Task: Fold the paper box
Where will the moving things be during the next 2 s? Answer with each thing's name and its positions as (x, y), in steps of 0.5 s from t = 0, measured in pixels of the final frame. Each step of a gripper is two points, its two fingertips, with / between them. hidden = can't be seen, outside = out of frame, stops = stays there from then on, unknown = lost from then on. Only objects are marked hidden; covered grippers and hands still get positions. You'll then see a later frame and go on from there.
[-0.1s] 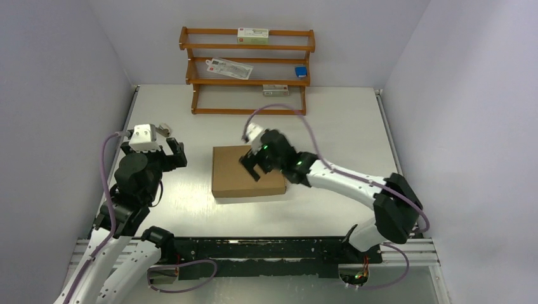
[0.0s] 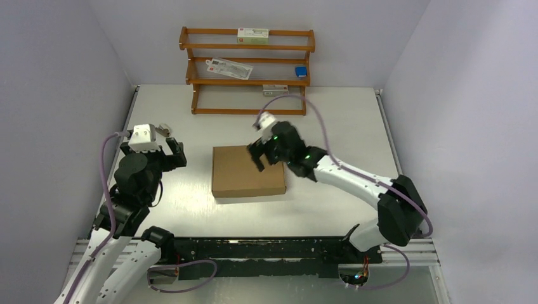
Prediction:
robot's left gripper: (154, 145)/(182, 142) (151, 145)/(179, 141) (136, 149)/(164, 143) stops
robot's right gripper: (253, 159)/(271, 143) (295, 140)/(320, 142) (345, 131)/(370, 143) (344, 138)/(370, 146) (341, 137)/(367, 144)

